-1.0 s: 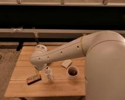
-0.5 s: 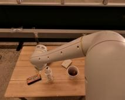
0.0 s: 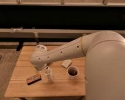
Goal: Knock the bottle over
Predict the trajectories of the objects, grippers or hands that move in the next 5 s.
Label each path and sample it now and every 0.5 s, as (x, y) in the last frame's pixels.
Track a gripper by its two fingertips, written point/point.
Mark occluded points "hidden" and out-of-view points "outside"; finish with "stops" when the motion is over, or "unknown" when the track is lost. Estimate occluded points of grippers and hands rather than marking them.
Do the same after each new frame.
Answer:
small clear bottle with white label: (49, 74) (49, 74) (49, 74) (49, 74) (49, 74) (49, 74) (49, 74) (49, 74) (49, 74) (49, 74) (53, 68)
robot's right gripper: (44, 66)/(38, 76) (44, 66)/(38, 76) (44, 66)/(38, 76) (44, 62)/(38, 72) (46, 59)/(40, 69) (48, 60)/(42, 70) (49, 62)/(42, 71) (50, 65)/(43, 74) (52, 65)/(45, 75) (52, 64)/(45, 73) (56, 57)/(50, 67)

